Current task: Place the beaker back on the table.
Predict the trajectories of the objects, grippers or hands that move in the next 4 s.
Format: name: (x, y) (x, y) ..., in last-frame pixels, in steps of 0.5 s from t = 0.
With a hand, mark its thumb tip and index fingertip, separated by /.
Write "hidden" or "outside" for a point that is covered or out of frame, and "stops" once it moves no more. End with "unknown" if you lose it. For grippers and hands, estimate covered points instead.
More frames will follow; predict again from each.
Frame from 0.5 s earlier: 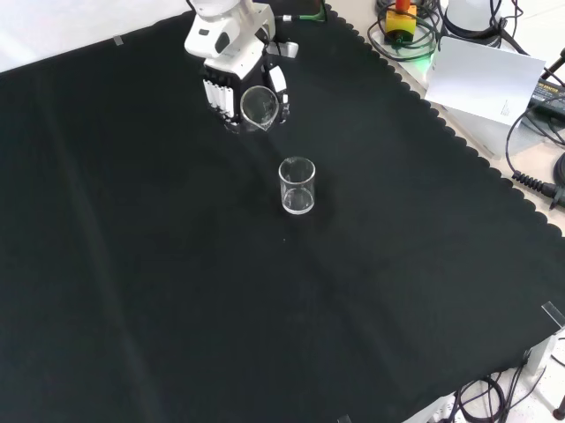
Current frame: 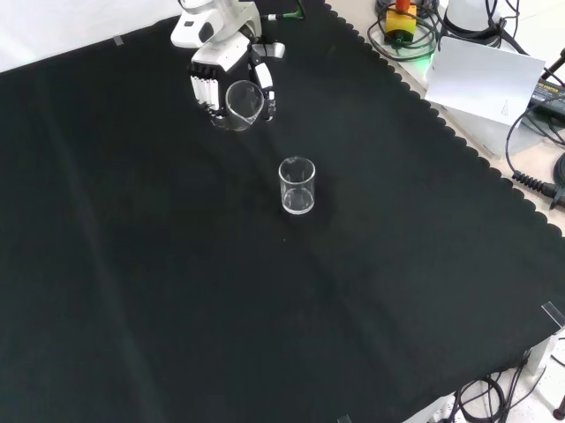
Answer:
clear glass beaker: (242, 106) (229, 116) (216, 127) (218, 132) (219, 137) (221, 143) (219, 145) (217, 147) (215, 149)
white five-fingered robot hand: (269, 117)/(220, 123) (256, 127)/(208, 133) (243, 137)/(197, 144) (244, 141)/(199, 149) (245, 146)/(201, 154) (246, 151)/(203, 160) (244, 152)/(200, 161) (241, 153)/(197, 163) (239, 153)/(194, 164)

